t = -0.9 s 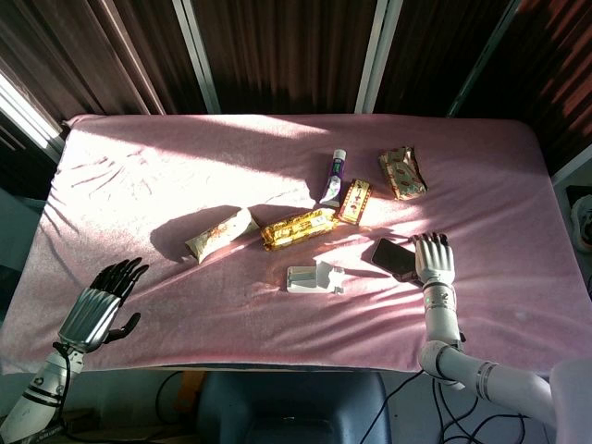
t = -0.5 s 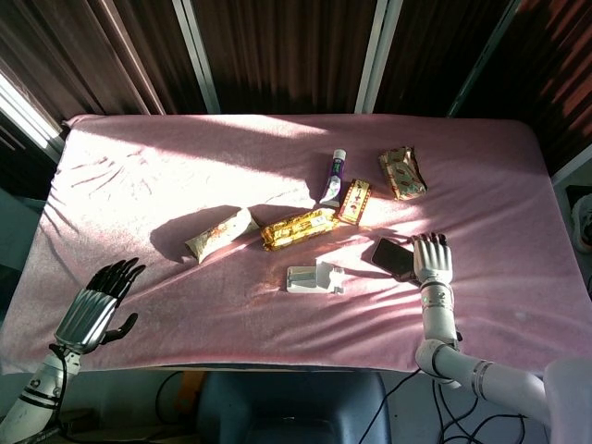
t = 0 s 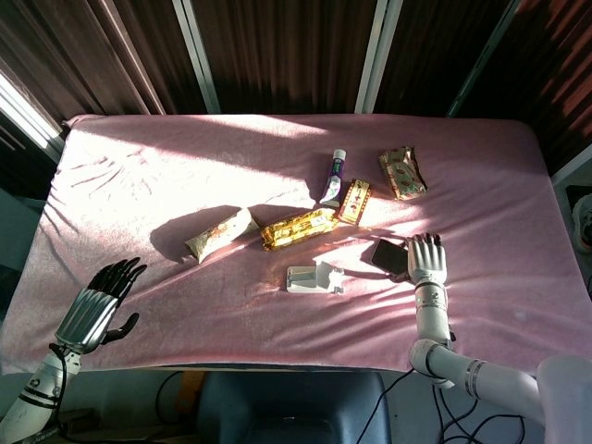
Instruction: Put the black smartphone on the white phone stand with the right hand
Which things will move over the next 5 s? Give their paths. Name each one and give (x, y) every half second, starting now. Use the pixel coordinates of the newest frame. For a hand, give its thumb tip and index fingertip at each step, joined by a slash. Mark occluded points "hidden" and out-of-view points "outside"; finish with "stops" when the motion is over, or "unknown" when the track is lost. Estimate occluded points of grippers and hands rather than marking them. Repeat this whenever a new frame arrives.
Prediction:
black smartphone: (401, 261) (394, 264) (393, 265) (391, 258) (363, 253) (321, 265) (315, 268) (317, 269) stops
right robot hand: (393, 277)/(406, 239) (383, 278)/(398, 241) (381, 280)/(394, 244) (378, 273)/(392, 238) (349, 270)/(359, 234) (309, 284)/(313, 247) (306, 286)/(308, 253) (310, 286)/(312, 254) (313, 286)/(314, 254) (317, 290)/(323, 244) (409, 297)/(430, 234)

